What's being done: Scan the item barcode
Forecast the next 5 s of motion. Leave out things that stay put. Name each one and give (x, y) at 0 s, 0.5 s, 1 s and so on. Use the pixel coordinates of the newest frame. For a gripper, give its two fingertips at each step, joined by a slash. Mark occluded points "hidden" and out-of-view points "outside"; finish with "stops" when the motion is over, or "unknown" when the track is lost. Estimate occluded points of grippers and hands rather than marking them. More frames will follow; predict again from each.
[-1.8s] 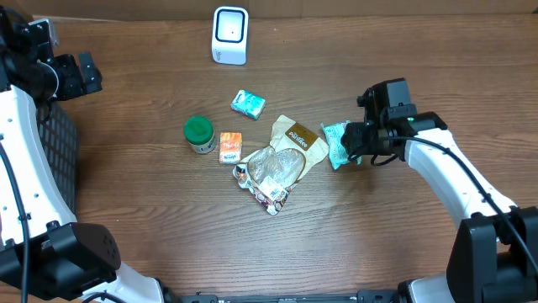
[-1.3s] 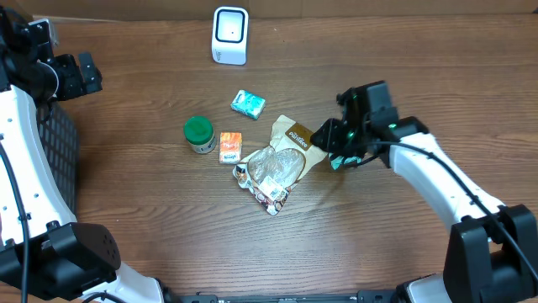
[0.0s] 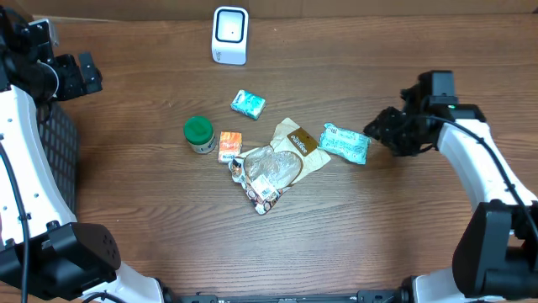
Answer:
large teal wipes packet: (345, 143) (338, 142) (326, 130) (300, 113) (276, 77) (262, 2) (250, 5) (244, 6) (245, 5) (256, 9) (312, 48)
robot's right gripper: (366, 132)/(380, 140) (347, 145)/(358, 151) (344, 144)/(345, 144) (309, 127)/(309, 127) (301, 85)/(301, 85) outside outside (248, 7)/(248, 7) (249, 4)/(249, 4) (256, 10)/(256, 10) (364, 57)/(364, 57)

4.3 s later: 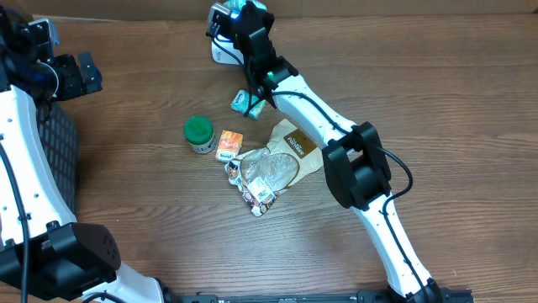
large teal wipes packet: (246, 6) (271, 14) (373, 98) (405, 144) (411, 150) stops
small teal tissue pack: (248, 104) (248, 104) (248, 104) (248, 104) (248, 104) (248, 104) (248, 104) (248, 104) (247, 104) (245, 100) (254, 80)
robot's right gripper: (250, 8)/(250, 8) (304, 23)/(304, 23) (398, 106)/(398, 106) (414, 150)/(415, 150) (420, 127)/(452, 147) (324, 62)/(358, 68) (260, 90)/(289, 76) (257, 96)/(271, 86) (254, 107)/(266, 97) (254, 104)/(254, 104) (272, 74)/(272, 74)

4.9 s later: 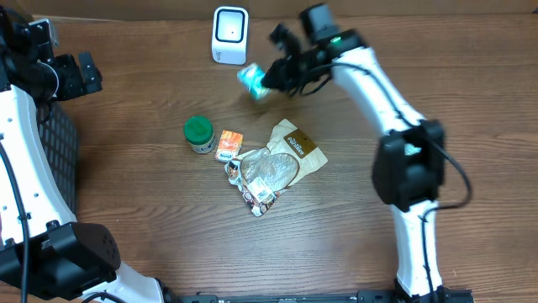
small teal tissue pack: (255, 81) (252, 74) (249, 72) (246, 40) (227, 7) (228, 14) (232, 15) (259, 23) (345, 98) (391, 131) (386, 129)
robot's right gripper: (266, 82)/(266, 82) (263, 81)/(263, 81) (261, 80)/(261, 80) (260, 39)/(260, 39) (235, 6)/(235, 6) (237, 24)/(237, 24) (244, 29)/(244, 29) (282, 33)/(282, 33) (361, 109)/(361, 109) (393, 130)/(405, 135) (353, 112)/(366, 118)

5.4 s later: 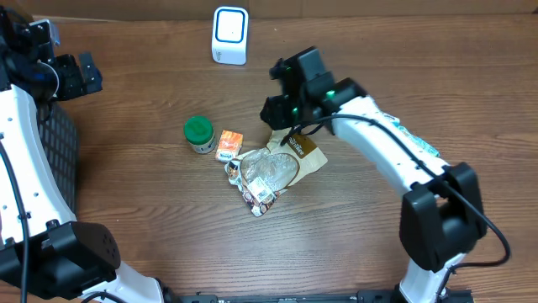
beige and brown snack pouch: (275, 167) (274, 175) (275, 179) (276, 180) (280, 183) (285, 186) (287, 188) (297, 175) (309, 161) (313, 158) (309, 163)
robot's right gripper: (266, 117)/(281, 112) (281, 141)/(294, 128) (302, 172)/(321, 164) (278, 162)/(294, 149) (284, 172)/(300, 159) (326, 147)/(346, 148) (257, 184)/(274, 174) (266, 192)/(283, 182) (285, 148)/(303, 147) (322, 146)/(349, 147) (309, 162)/(325, 161)

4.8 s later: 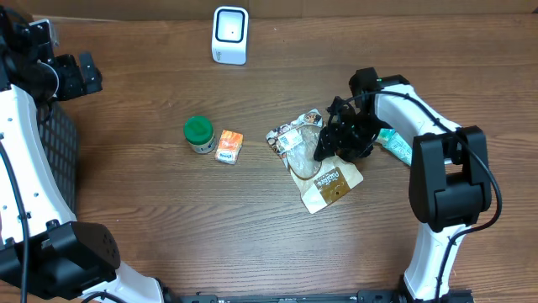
beige and brown snack pouch: (314, 160) (307, 165) (304, 151) (301, 137) (298, 123) (294, 69) (286, 33) (273, 24) (260, 15) (253, 10) (254, 9)
robot's right gripper: (317, 159)/(337, 159) (312, 164)/(316, 164) (312, 147)/(312, 147) (307, 141)/(307, 141) (308, 119)/(308, 119) (319, 114)/(319, 114) (286, 3)/(286, 3) outside (246, 7)/(246, 7) (252, 6)/(252, 6) (251, 15)/(251, 15)

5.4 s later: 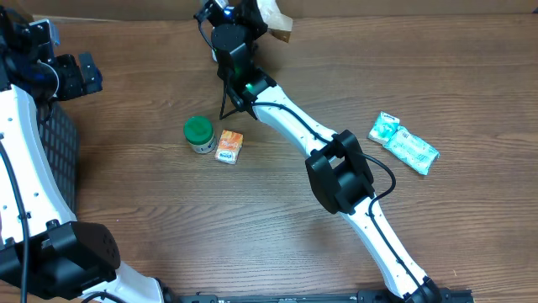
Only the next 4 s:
large teal wipes packet: (412, 150) (412, 150) (412, 150) (412, 150) (412, 150) (412, 150) (425, 156) stops
beige and brown snack pouch: (255, 8) (282, 29) (362, 89) (393, 136) (341, 125) (341, 125) (376, 129) stops
robot's right gripper: outside (281, 27)/(281, 27) (371, 79)/(371, 79) (383, 121)/(420, 130) (281, 89)/(313, 95) (278, 107)/(301, 115) (323, 114)/(348, 127) (263, 111)/(285, 117) (231, 136)/(243, 139)

